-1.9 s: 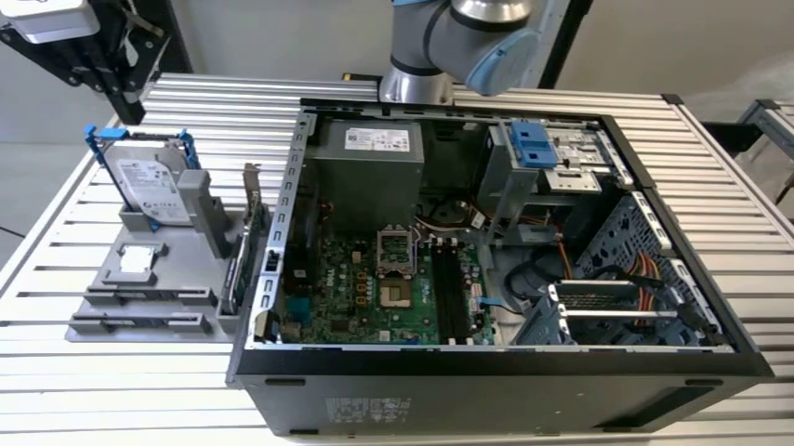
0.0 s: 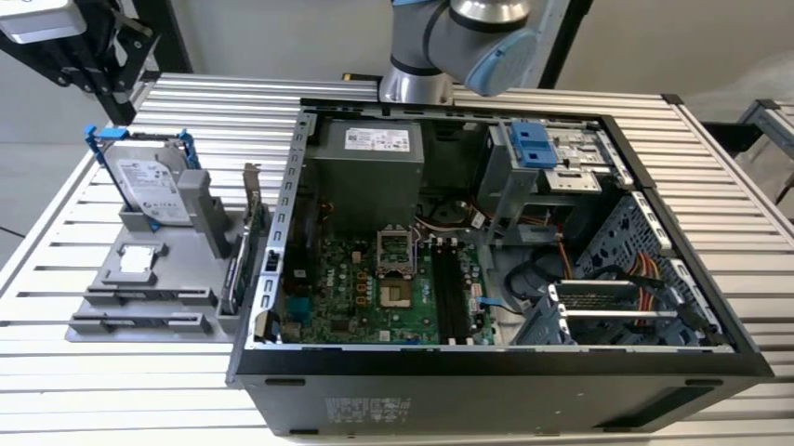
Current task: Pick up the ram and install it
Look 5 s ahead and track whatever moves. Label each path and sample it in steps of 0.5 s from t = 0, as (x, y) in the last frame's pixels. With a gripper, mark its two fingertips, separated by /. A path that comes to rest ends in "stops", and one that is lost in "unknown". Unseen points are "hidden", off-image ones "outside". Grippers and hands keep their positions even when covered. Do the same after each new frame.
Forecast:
gripper: (126, 118)/(126, 118) (124, 120)/(124, 120) (123, 122)/(123, 122) (121, 125)/(121, 125) (119, 127)/(119, 127) (117, 130)/(117, 130) (114, 132)/(114, 132) (112, 135)/(112, 135) (111, 137)/(111, 137) stops

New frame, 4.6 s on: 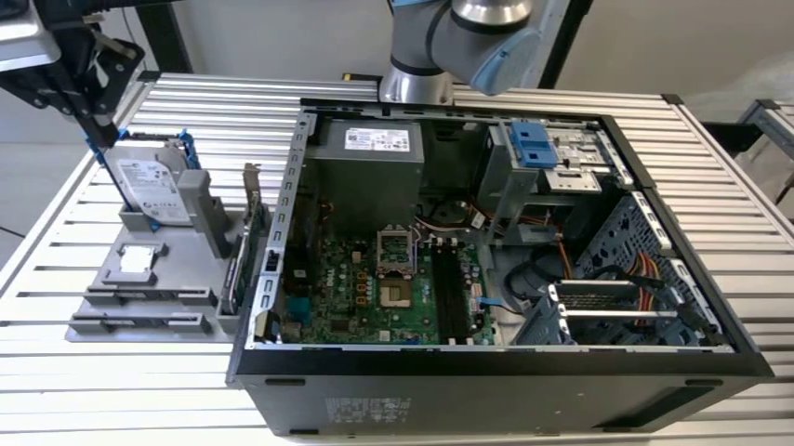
gripper: (109, 140)/(109, 140) (107, 142)/(107, 142) (105, 145)/(105, 145) (102, 149)/(102, 149) (99, 154)/(99, 154) (95, 160)/(95, 160) (92, 165)/(92, 165) (88, 170)/(88, 170) (85, 174)/(85, 174) (82, 178)/(82, 178) (79, 180)/(79, 180)

